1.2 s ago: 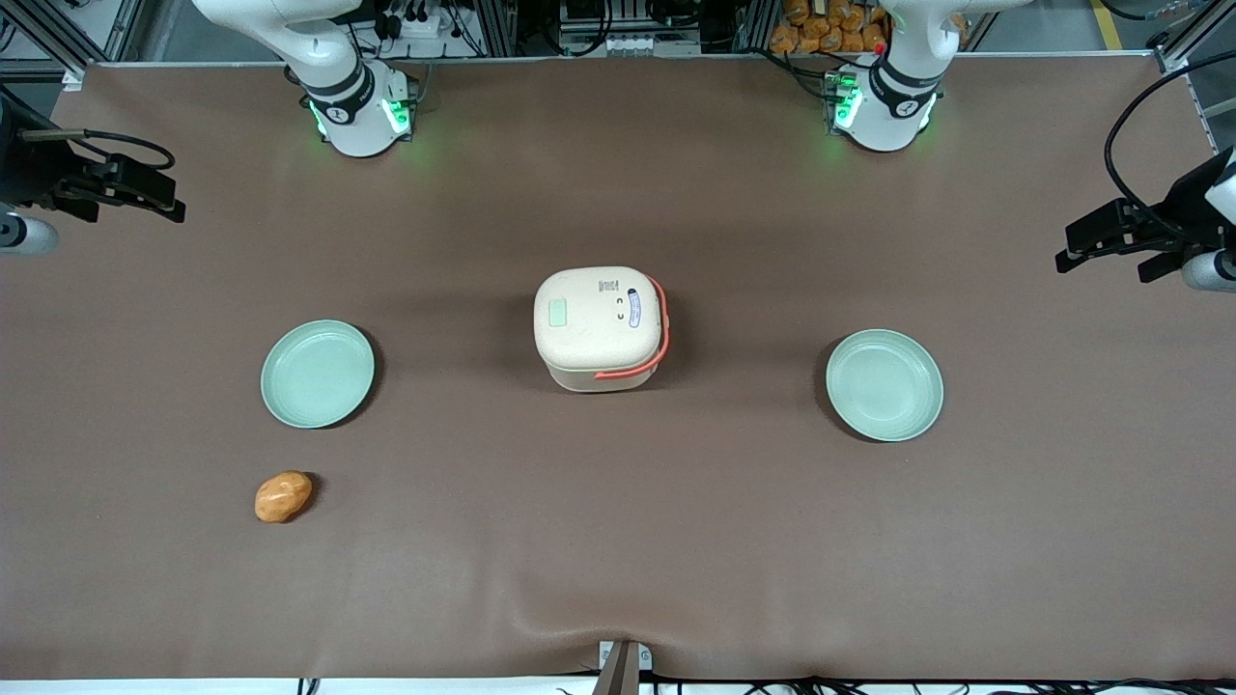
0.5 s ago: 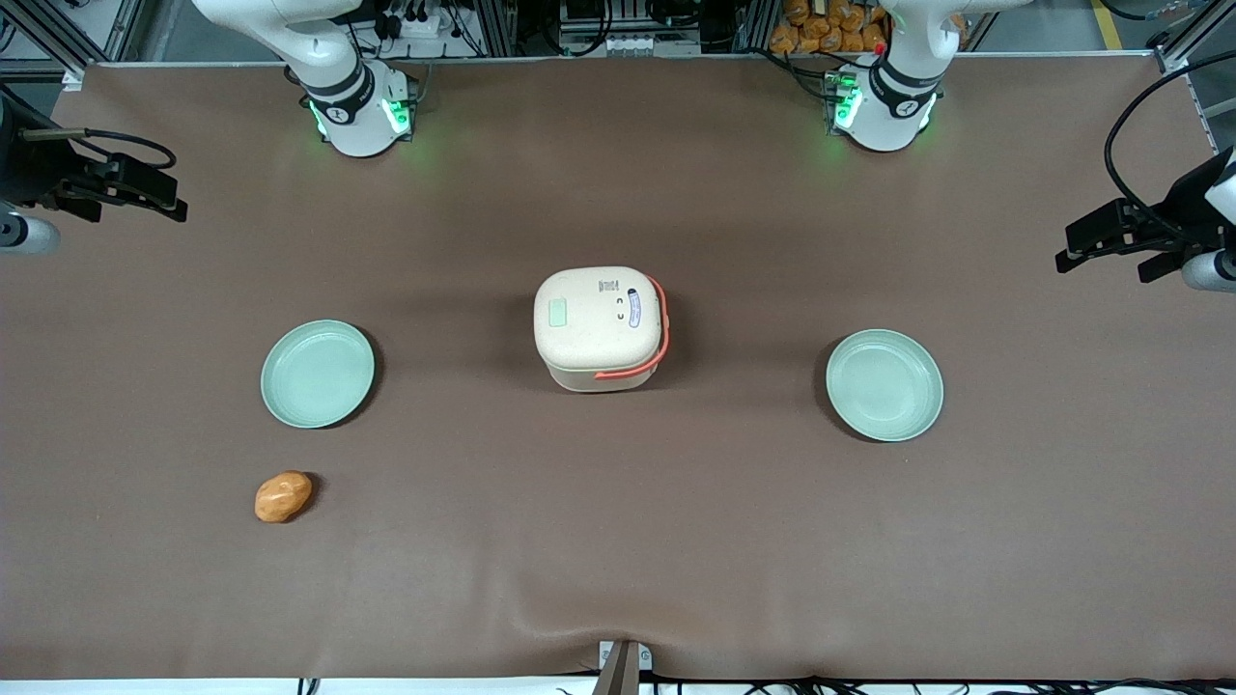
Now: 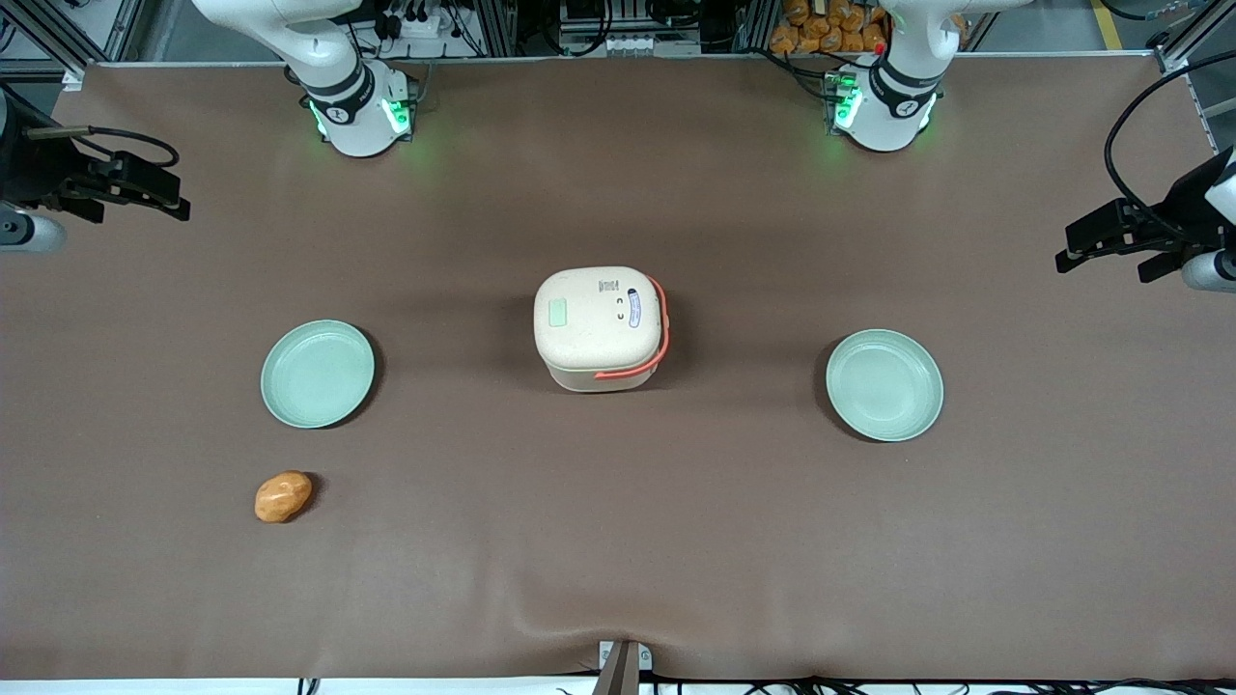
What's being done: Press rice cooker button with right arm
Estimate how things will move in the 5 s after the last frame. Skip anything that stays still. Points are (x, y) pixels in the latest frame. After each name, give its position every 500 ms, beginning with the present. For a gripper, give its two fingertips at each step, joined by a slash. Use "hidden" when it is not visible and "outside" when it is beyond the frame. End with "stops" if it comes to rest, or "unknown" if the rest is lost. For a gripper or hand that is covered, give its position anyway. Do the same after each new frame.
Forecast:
gripper: (110, 215)/(189, 212) (134, 220)/(213, 207) (239, 232)/(289, 216) (420, 248)/(424, 247) (521, 265)/(521, 264) (557, 299)/(557, 299) stops

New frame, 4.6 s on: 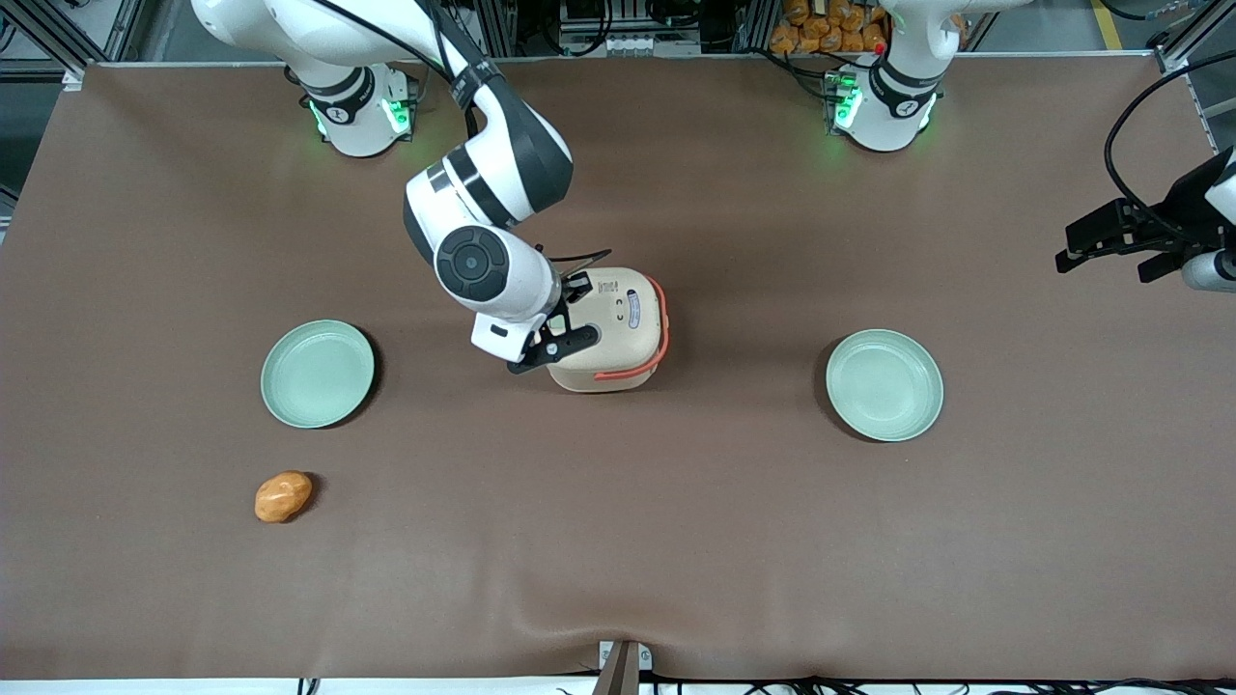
gripper: (563, 306)/(563, 305) (561, 306)/(561, 306) (561, 306)/(562, 306) (562, 307)/(562, 307) (561, 317)/(561, 317) (547, 310)/(552, 308) (507, 312)/(541, 299) (388, 305)/(457, 282) (244, 259)/(318, 244) (132, 233)/(212, 230) (82, 229)/(162, 226)

